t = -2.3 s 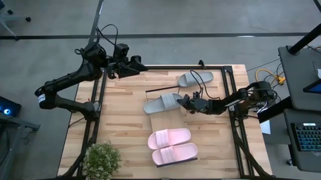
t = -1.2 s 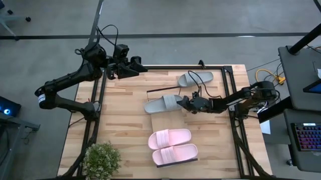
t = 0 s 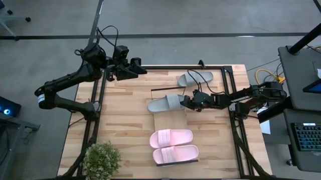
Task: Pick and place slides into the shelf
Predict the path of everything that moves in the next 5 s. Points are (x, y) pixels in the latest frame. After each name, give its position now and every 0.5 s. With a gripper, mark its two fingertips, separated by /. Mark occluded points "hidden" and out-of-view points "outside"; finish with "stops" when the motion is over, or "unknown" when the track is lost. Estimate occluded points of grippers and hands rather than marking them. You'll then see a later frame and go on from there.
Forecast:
robot's left gripper: (147, 73)/(138, 76) (146, 73)/(138, 76) (146, 75)/(137, 78) (145, 75)/(136, 78) (144, 76)/(136, 79) (144, 76)/(135, 79) (145, 77)/(136, 80) (152, 80)/(147, 84) (159, 82)/(156, 85) (158, 83)/(155, 86) (159, 86)/(156, 89)
robot's right gripper: (180, 104)/(183, 106) (180, 103)/(183, 104) (180, 102)/(184, 103) (179, 102)/(186, 103) (182, 101)/(189, 102) (187, 103)/(193, 103) (189, 100)/(195, 101) (191, 95)/(197, 96) (196, 92)/(201, 93) (199, 87)/(203, 89) (198, 83)/(202, 85)

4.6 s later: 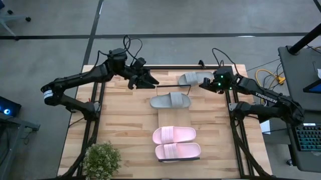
gray slide sandal: (195, 79) (195, 79) (195, 79) (195, 78) (195, 78) (195, 78) (195, 78) (195, 79) (196, 76) (198, 70) (201, 68)
robot's left gripper: (158, 84)/(155, 87) (159, 86)/(156, 90) (159, 89)/(156, 92) (160, 91)/(157, 94) (160, 92)/(157, 94) (160, 90)/(157, 93) (160, 90)/(156, 93) (160, 90)/(156, 93) (160, 90)/(156, 93) (161, 89)/(158, 92) (161, 88)/(159, 92)
robot's right gripper: (199, 87)/(204, 88) (197, 84)/(201, 86) (197, 83)/(201, 84) (195, 80)/(199, 82) (193, 78)/(197, 79) (192, 77)/(196, 79) (190, 82)/(194, 83) (191, 82)/(192, 82) (191, 77)/(191, 77) (193, 68)/(193, 68) (196, 66)/(196, 66)

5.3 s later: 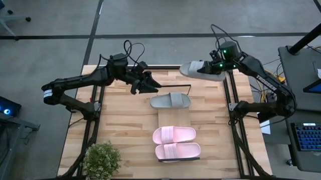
gray slide sandal: (202, 71) (198, 87) (196, 97) (190, 98) (189, 100) (187, 106) (182, 116) (174, 116) (167, 115) (165, 115) (164, 114)
robot's left gripper: (161, 87)/(158, 91) (161, 86)/(158, 90) (160, 86)/(158, 90) (160, 89)/(158, 92) (161, 93)/(160, 93) (162, 95)/(162, 95) (166, 97)/(165, 96) (166, 98)/(165, 97) (166, 97)/(165, 96) (166, 98)/(165, 97) (167, 99)/(165, 99)
robot's right gripper: (197, 71)/(197, 71) (195, 89)/(195, 88) (195, 102)/(195, 102) (191, 102)/(191, 102) (191, 103)/(191, 103) (195, 109)/(195, 109) (191, 119)/(191, 119) (186, 120)/(186, 120) (178, 119)/(178, 119) (175, 118)/(175, 118) (174, 118)/(174, 118)

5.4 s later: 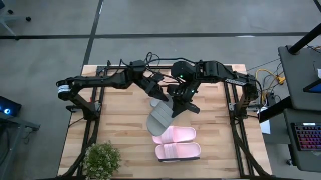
gray slide sandal: (162, 114) (162, 114) (162, 114) (162, 114) (162, 114) (162, 114) (163, 112) (166, 107) (170, 102) (168, 96) (163, 85)
robot's left gripper: (169, 102)/(168, 101) (170, 101)/(169, 100) (170, 102)/(169, 101) (170, 103)/(169, 101) (170, 102)/(169, 102) (170, 102)/(169, 102) (169, 102)/(169, 101) (171, 100)/(171, 99) (171, 96)/(171, 96) (166, 88)/(166, 88) (159, 77)/(159, 77)
robot's right gripper: (173, 117)/(173, 117) (173, 117)/(173, 117) (173, 117)/(173, 117) (173, 117)/(173, 117) (172, 117)/(172, 117) (172, 117)/(171, 116) (172, 113)/(170, 110) (171, 98)/(170, 94) (174, 83)/(174, 79) (176, 73)/(177, 70) (177, 70)/(179, 67)

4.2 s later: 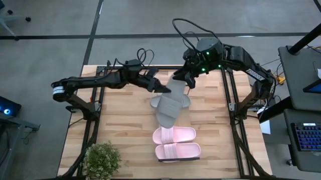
gray slide sandal: (171, 100) (166, 93) (158, 82) (151, 75) (150, 70) (150, 68) (150, 67) (149, 65) (150, 65) (151, 65) (153, 66)
robot's left gripper: (171, 91)/(171, 91) (163, 85)/(164, 86) (153, 75)/(154, 75) (143, 69)/(144, 69) (142, 65)/(142, 66) (141, 63)/(142, 63) (139, 60)/(140, 60) (140, 61)/(141, 61) (139, 60)/(139, 60) (140, 61)/(140, 61) (146, 64)/(147, 64)
robot's right gripper: (174, 79)/(175, 75) (178, 70)/(179, 67) (175, 71)/(177, 68) (174, 70)/(175, 69) (176, 76)/(176, 76) (174, 83)/(174, 83) (173, 86)/(174, 85) (172, 83)/(172, 82) (169, 85)/(169, 84) stops

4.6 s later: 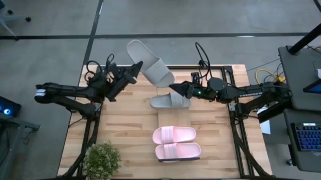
gray slide sandal: (151, 64) (153, 66) (156, 69) (159, 71) (170, 71) (180, 78) (179, 89) (179, 98) (178, 105) (175, 110) (172, 108)
robot's left gripper: (141, 61)/(142, 61) (146, 64)/(147, 64) (147, 65)/(148, 65) (151, 70)/(151, 71) (158, 80)/(157, 83) (162, 96)/(159, 101) (157, 103)/(150, 109) stops
robot's right gripper: (169, 86)/(169, 84) (169, 85)/(169, 84) (169, 85)/(169, 85) (172, 87)/(172, 86) (184, 86)/(184, 86) (195, 90)/(196, 90) (196, 97)/(196, 97) (198, 103)/(198, 103) (197, 111)/(197, 111) (194, 115)/(194, 115) (189, 112)/(189, 112)

